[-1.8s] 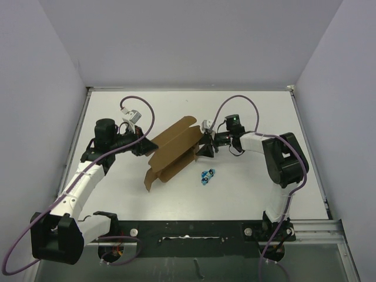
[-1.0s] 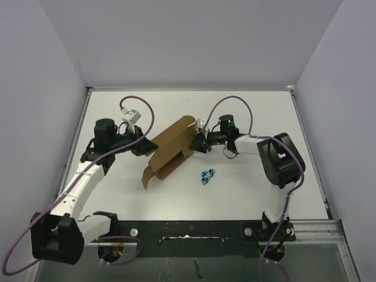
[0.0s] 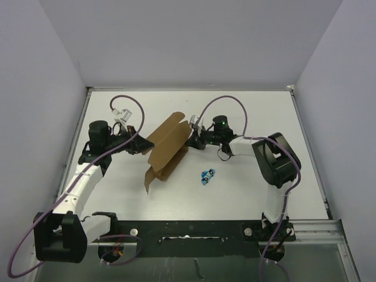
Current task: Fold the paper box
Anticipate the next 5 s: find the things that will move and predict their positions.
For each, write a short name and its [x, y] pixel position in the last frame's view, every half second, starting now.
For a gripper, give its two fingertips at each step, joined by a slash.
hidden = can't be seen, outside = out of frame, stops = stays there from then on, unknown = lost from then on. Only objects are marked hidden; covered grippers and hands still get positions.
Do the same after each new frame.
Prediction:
brown cardboard box: [167, 147] [170, 146] [175, 158] [177, 163] [177, 164] [177, 162] [178, 160] [178, 158] [179, 156] [178, 157] [175, 141]
robot's left gripper: [153, 143]/[154, 144] [148, 140]/[149, 140] [152, 150]/[153, 150] [150, 156]/[151, 155] [152, 156]/[152, 156] [153, 155]/[154, 155] [154, 153]/[155, 153] [155, 152]/[156, 152] [156, 152]/[157, 152] [157, 151]/[158, 151] [160, 138]/[161, 139]
robot's right gripper: [186, 143]/[186, 142] [193, 136]/[194, 135] [197, 146]/[198, 145] [199, 153]/[199, 151] [199, 156]/[200, 155] [201, 155]/[202, 151] [200, 155]/[202, 149] [199, 148]/[199, 147] [198, 145]/[199, 144] [204, 149]/[208, 138] [207, 139]/[213, 118]

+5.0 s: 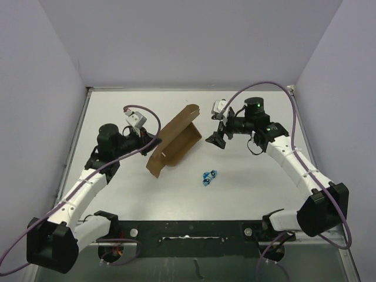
brown cardboard box: [175, 140] [177, 141] [181, 144] [185, 147] [186, 153] [186, 154] [188, 147] [192, 140] stops
robot's left gripper: [161, 138]/[161, 139] [156, 138]/[156, 139] [159, 139]/[159, 140] [163, 144]/[163, 145] [164, 147]/[164, 148] [164, 148]/[165, 149] [149, 141]/[155, 144] [149, 164]/[151, 163] [161, 151]/[161, 151] [169, 145]/[170, 145] [175, 151]/[175, 150]
robot's right gripper: [206, 139]/[212, 118] [204, 138]/[210, 119] [215, 136]/[218, 117] [211, 143]/[209, 122] [202, 150]/[198, 134] [199, 141]/[199, 139] [207, 134]/[207, 133] [209, 132]/[209, 131] [208, 132]/[208, 131] [208, 131]/[208, 130] [207, 135]/[208, 134]

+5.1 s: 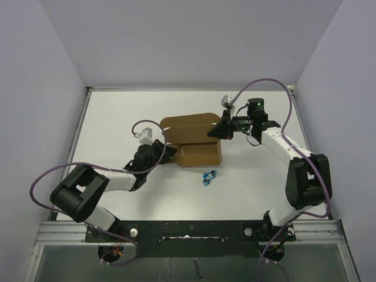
brown cardboard box: [193, 140] [194, 138] [200, 135] [199, 136] [199, 136] [199, 136] [198, 137] [198, 139] [198, 138] [198, 140] [197, 143]
robot's left gripper: [176, 149]/[176, 148] [179, 147]/[179, 146] [162, 147]/[168, 145] [160, 155]/[167, 150] [166, 151]/[171, 147] [164, 153]/[171, 148] [171, 151]/[172, 150] [173, 155]/[174, 154] [176, 154]/[177, 154] [176, 153]/[178, 152] [175, 154]/[180, 152]
robot's right gripper: [207, 134]/[208, 133] [209, 132]/[209, 132] [217, 129]/[217, 128] [216, 130]/[216, 129] [216, 130]/[216, 129] [215, 130]/[216, 129] [216, 130]/[216, 129] [213, 132]/[213, 131] [212, 132]/[212, 132] [212, 134]/[212, 133] [212, 136]/[212, 135]

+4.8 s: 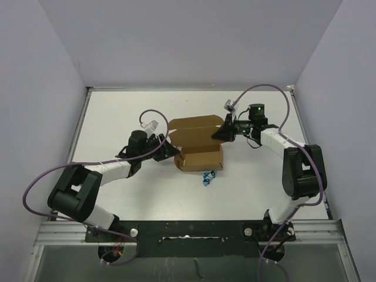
robot's left gripper: [175, 153]/[180, 152] [173, 156]/[178, 152] [177, 152]/[178, 150] [177, 153]/[178, 151] [177, 158]/[177, 156] [177, 160]/[180, 157] [180, 162]/[185, 159] [179, 162]/[181, 162] [178, 162]/[180, 162] [176, 163]/[183, 163] [170, 162]/[178, 160]

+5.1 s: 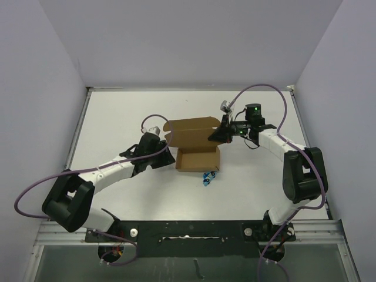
brown cardboard box: [194, 143] [194, 143] [194, 143] [193, 142] [186, 139] [183, 138] stops
small blue toy car: [209, 178] [209, 178] [209, 178] [209, 178] [209, 178] [209, 177] [209, 177] [209, 177] [207, 175] [207, 174] [201, 156]
robot's left gripper: [167, 162]/[174, 160] [172, 158]/[178, 156] [175, 163]/[178, 162] [168, 158]/[176, 156] [152, 157]/[161, 155] [149, 162]/[159, 160] [143, 164]/[158, 162] [140, 164]/[155, 161] [140, 164]/[155, 162] [142, 167]/[157, 163] [143, 166]/[157, 163]
robot's right gripper: [208, 138]/[209, 137] [208, 138]/[209, 137] [208, 139]/[209, 138] [204, 134]/[204, 133] [195, 131]/[195, 127] [214, 129]/[215, 113] [213, 177]/[204, 159] [213, 182]/[205, 171] [212, 183]/[205, 174] [210, 180]/[207, 175] [201, 162]/[199, 157]

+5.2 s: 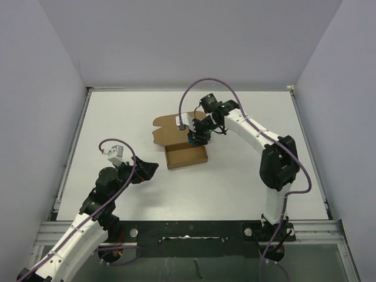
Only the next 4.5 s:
small blue toy car: [193, 139] [185, 154] [184, 155] [184, 155] [183, 154] stops
robot's left gripper: [143, 166]/[157, 164] [144, 166]/[157, 164] [145, 167]/[158, 164] [146, 167]/[159, 164] [146, 167]/[159, 164] [146, 167]/[159, 164] [145, 161]/[159, 157] [140, 132]/[147, 128] [145, 128]/[150, 125] [150, 130]/[154, 127]
robot's right gripper: [192, 145]/[192, 140] [184, 162]/[183, 157] [189, 152]/[189, 143] [183, 152]/[183, 150] [182, 159]/[181, 158] [181, 150]/[181, 148] [191, 142]/[192, 137] [214, 123]/[218, 117] [205, 127]/[209, 123] [206, 129]/[208, 126]

